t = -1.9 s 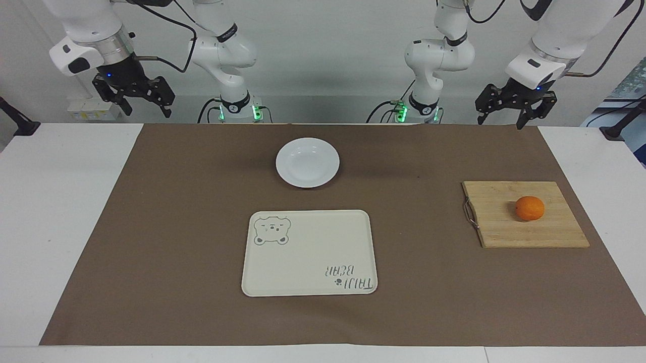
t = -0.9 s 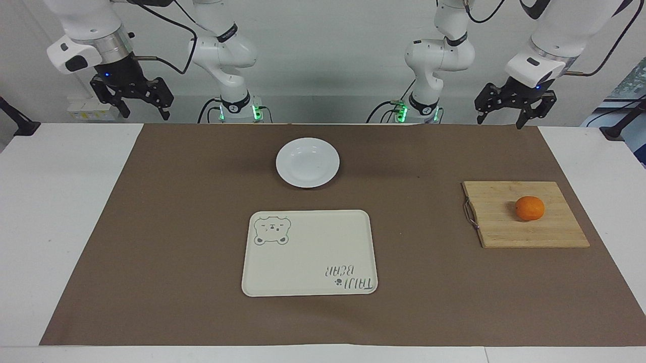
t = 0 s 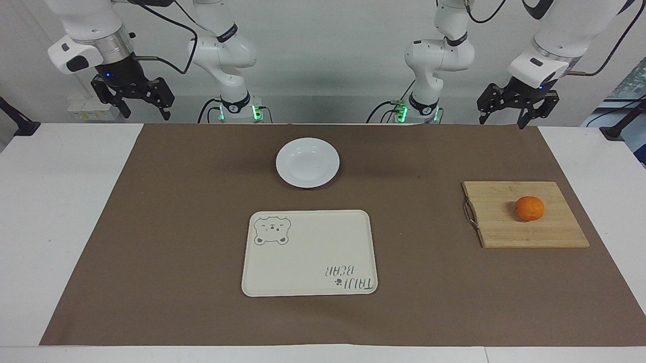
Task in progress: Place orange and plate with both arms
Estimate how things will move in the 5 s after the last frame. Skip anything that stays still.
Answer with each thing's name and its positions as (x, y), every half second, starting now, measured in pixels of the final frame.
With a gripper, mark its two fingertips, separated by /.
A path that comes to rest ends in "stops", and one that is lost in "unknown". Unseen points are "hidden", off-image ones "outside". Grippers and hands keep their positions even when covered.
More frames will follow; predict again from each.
orange: (530, 209) (530, 209) (530, 209) (530, 209) (530, 209) (530, 209) (530, 209) (530, 209) (533, 207) (506, 194) (432, 181)
robot's left gripper: (484, 122)/(521, 125) (484, 122)/(521, 125) (487, 123)/(524, 126) (516, 144)/(553, 149) (529, 181)/(564, 185) (524, 206)/(554, 208) (519, 213)/(549, 215) (517, 212)/(545, 213) (521, 211)/(545, 213) (494, 197)/(519, 203) (420, 183)/(443, 190)
robot's right gripper: (129, 115)/(166, 117) (129, 115)/(166, 117) (129, 115)/(166, 117) (129, 115)/(166, 117) (129, 115)/(166, 117) (129, 115)/(166, 117) (131, 115)/(169, 117) (137, 116)/(175, 117) (149, 126)/(184, 125) (142, 126)/(179, 126) (142, 125)/(179, 126)

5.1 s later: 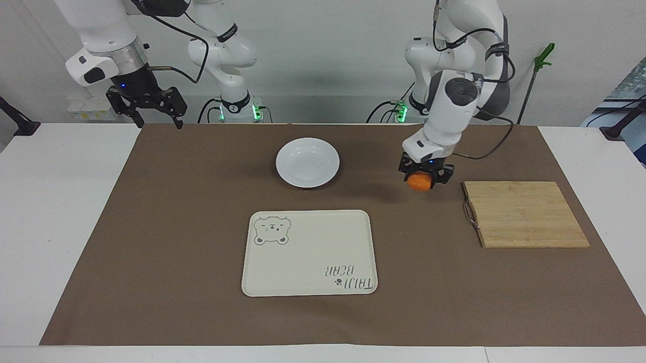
orange: (420, 179) (346, 160) (319, 157) (309, 161) stops
robot's left gripper: (406, 181)/(429, 187) (333, 162)/(354, 167) (304, 159)/(324, 164) (298, 163)/(317, 169) (296, 163)/(320, 170) (328, 164)/(356, 168) (390, 180)/(420, 185) (461, 160)/(494, 167) (498, 130)/(538, 136) (502, 138)/(542, 144) (490, 141)/(527, 147)
robot's right gripper: (143, 125)/(179, 126) (147, 125)/(184, 126) (148, 125)/(184, 126) (148, 125)/(184, 126) (148, 125)/(184, 126) (148, 125)/(184, 126) (148, 125)/(184, 126) (147, 125)/(183, 126) (147, 124)/(183, 126) (146, 124)/(182, 126) (162, 129)/(195, 129)

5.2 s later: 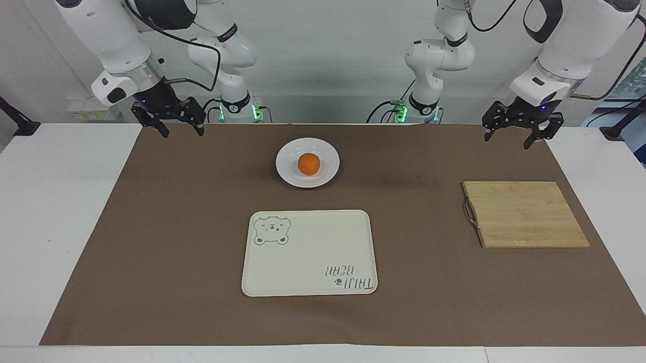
robot's right gripper: (169, 135)/(201, 134) (195, 151)/(223, 147) (222, 166)/(246, 161) (243, 172)/(264, 166) (252, 167)/(270, 158) (253, 162)/(269, 152) (260, 168)/(274, 156) (271, 173)/(285, 161) (276, 172)/(290, 160) (278, 171)/(292, 160) (284, 170)/(291, 164)

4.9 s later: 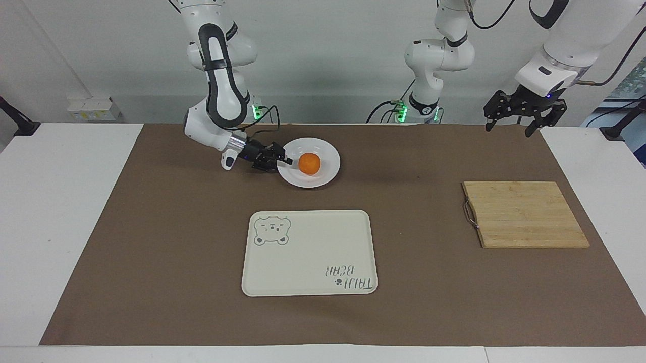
orange: (310, 163) (316, 163) (318, 169) (318, 172) (319, 174) (321, 176) (319, 194) (311, 228) (314, 253) (316, 262) (316, 260)
white plate: (309, 162) (312, 161) (313, 161) (312, 164) (315, 166) (318, 168) (318, 185) (311, 216) (314, 240) (316, 249) (315, 248)
robot's right gripper: (283, 170)/(292, 163) (287, 168)/(289, 166) (288, 167)/(288, 167) (287, 169)/(288, 168) (288, 172)/(289, 171) (289, 173)/(290, 172) (286, 187)/(287, 187) (278, 220)/(278, 219) (280, 244)/(281, 244) (284, 250)/(285, 249) (283, 249)/(284, 249)

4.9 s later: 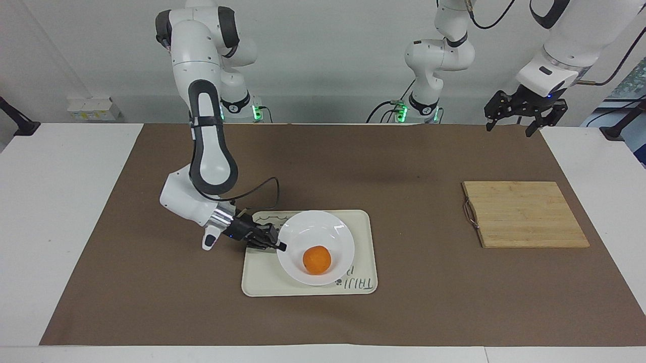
orange: (317, 260) (313, 261) (309, 260) (303, 260) stops
robot's right gripper: (283, 249)/(284, 249) (281, 251)/(282, 250) (277, 251)/(283, 248) (257, 253)/(276, 243) (238, 250)/(263, 240) (214, 229)/(243, 225) (186, 196)/(217, 196) (159, 157)/(191, 159) (145, 120)/(180, 121) (140, 106)/(176, 106) (140, 106)/(176, 107)

